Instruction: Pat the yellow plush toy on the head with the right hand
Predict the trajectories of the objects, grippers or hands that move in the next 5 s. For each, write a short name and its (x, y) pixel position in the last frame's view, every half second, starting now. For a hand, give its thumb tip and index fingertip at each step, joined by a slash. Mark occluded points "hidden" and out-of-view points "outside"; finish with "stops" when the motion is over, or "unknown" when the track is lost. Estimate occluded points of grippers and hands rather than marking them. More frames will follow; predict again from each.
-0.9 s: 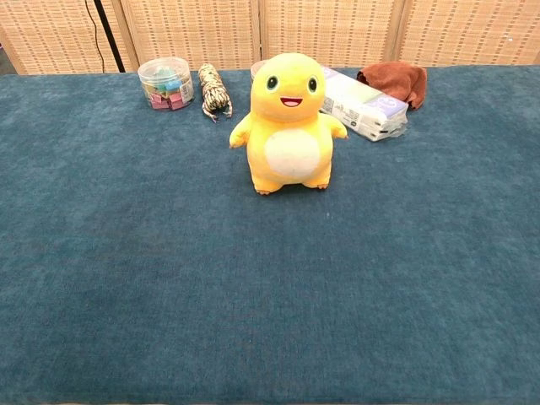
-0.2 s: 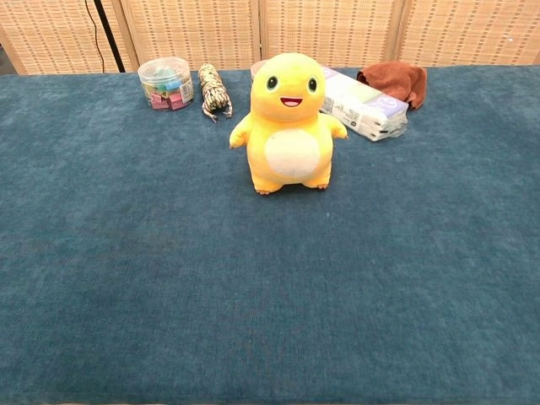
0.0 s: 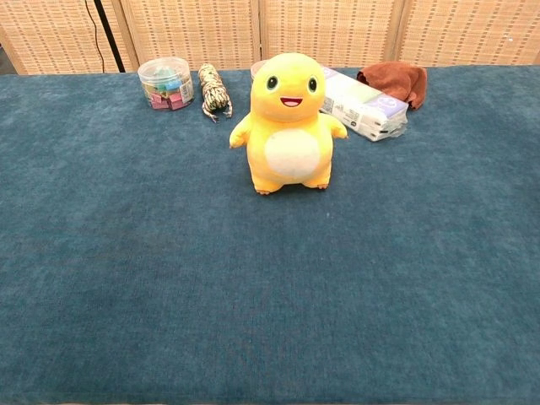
right robot hand: outside (509, 46)/(530, 0) (398, 30)/(415, 0) (297, 10)/(311, 0) (245, 51)/(256, 16) (226, 68)/(239, 29) (218, 110)/(229, 65) (230, 126)/(237, 76) (237, 131)/(241, 75) (239, 43)/(255, 0) (386, 10)/(403, 0)

